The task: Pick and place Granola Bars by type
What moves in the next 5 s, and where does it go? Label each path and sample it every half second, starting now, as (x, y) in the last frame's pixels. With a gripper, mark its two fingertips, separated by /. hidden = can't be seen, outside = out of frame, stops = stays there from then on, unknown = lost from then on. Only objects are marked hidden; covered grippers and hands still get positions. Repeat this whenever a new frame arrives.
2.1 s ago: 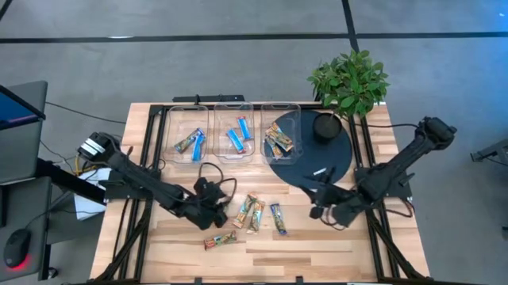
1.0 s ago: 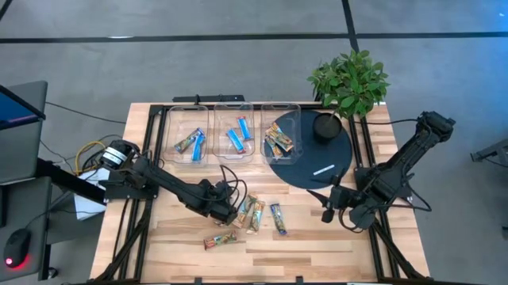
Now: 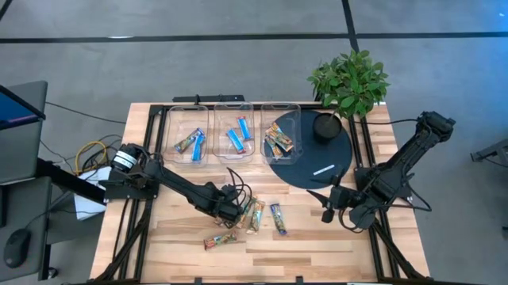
red and brown granola bar: (221, 212) (221, 212) (221, 212) (221, 212) hidden (231, 133) (230, 132) (229, 131) (228, 131) stops
robot's left gripper: (221, 200)/(229, 210) (222, 202)/(228, 209) (226, 203)/(229, 209) (230, 199)/(232, 205) (242, 166)/(245, 172) (238, 131)/(243, 135) (232, 118)/(237, 121) (232, 122)/(237, 125) (229, 123)/(234, 126) (228, 122)/(236, 127) (230, 128)/(236, 135)

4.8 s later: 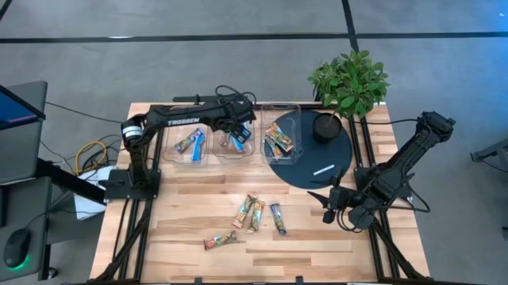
robot's left gripper: (228, 122)/(235, 128) (225, 144)/(229, 152) (217, 175)/(220, 184) (202, 192)/(205, 200) (204, 184)/(211, 192) stops
robot's right gripper: (308, 191)/(310, 182) (308, 195)/(309, 185) (297, 216)/(296, 207) (277, 237)/(272, 229) (260, 237)/(254, 230) (259, 227)/(253, 222) (260, 223)/(253, 217) (263, 218)/(258, 213) (263, 216)/(260, 211) (265, 215)/(262, 212) (265, 206)/(262, 202)

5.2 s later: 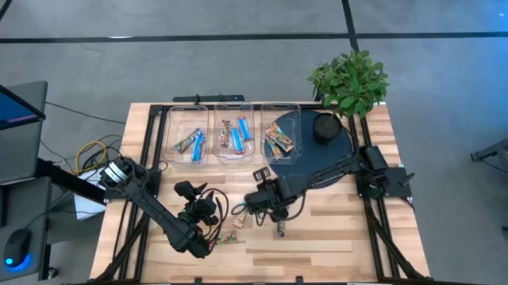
robot's left gripper: (207, 183)/(212, 190) (206, 183)/(212, 190) (206, 183)/(211, 190) (205, 182)/(210, 189) (204, 182)/(210, 189) (204, 182)/(210, 189) (205, 182)/(210, 189) (207, 182)/(213, 189) (210, 180)/(215, 186) (214, 176)/(220, 182) (217, 176)/(223, 183)
robot's right gripper: (265, 196)/(263, 192) (267, 169)/(266, 164) (273, 128)/(275, 124) (266, 120)/(269, 117) (274, 123)/(277, 120) (279, 126)/(282, 123) (278, 129)/(283, 122) (277, 131)/(281, 123) (281, 175)/(279, 166) (298, 199)/(295, 192) (304, 207)/(302, 200)

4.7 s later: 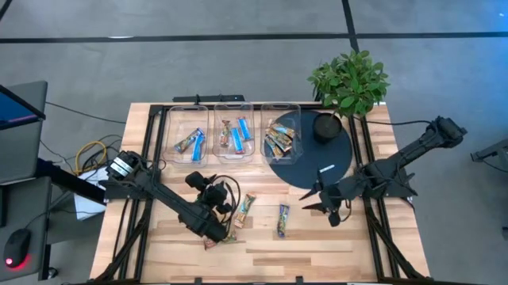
robot's left gripper: (216, 174)/(222, 180) (229, 183)/(234, 191) (239, 198)/(242, 206) (241, 200)/(245, 208) (241, 200)/(247, 208) (239, 207)/(246, 217) (228, 232)/(233, 243) (218, 229)/(222, 241) (220, 231)/(223, 244) (222, 233)/(225, 246) (222, 235)/(224, 249)

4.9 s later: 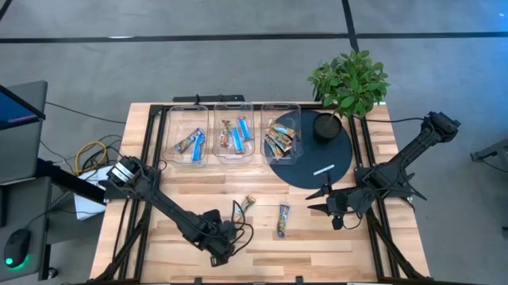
robot's left gripper: (223, 234)/(225, 247) (218, 234)/(221, 247) (219, 235)/(221, 243) (219, 236)/(220, 242) (224, 231)/(225, 236) (232, 193)/(233, 199) (234, 150)/(236, 154) (227, 125)/(230, 129) (232, 124)/(235, 128) (236, 123)/(239, 127) (237, 126)/(240, 130)

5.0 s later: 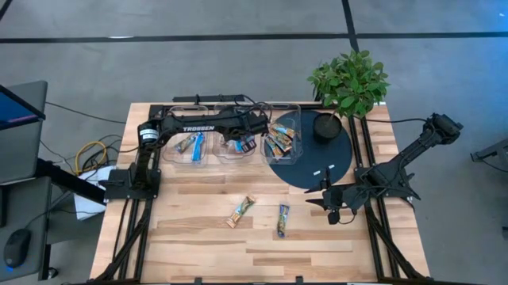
robot's left gripper: (237, 126)/(240, 130) (240, 128)/(242, 133) (240, 129)/(242, 134) (236, 124)/(238, 128) (238, 129)/(240, 133) (239, 129)/(242, 134) (239, 129)/(242, 135) (235, 128)/(237, 134) (238, 166)/(240, 172) (235, 201)/(236, 208) (226, 215)/(228, 222)
robot's right gripper: (306, 200)/(304, 193) (306, 200)/(304, 193) (306, 200)/(304, 193) (306, 200)/(304, 193) (306, 200)/(304, 193) (306, 200)/(304, 193) (306, 200)/(304, 193) (306, 200)/(304, 193) (306, 209)/(304, 202) (303, 222)/(300, 215) (292, 222)/(290, 216)

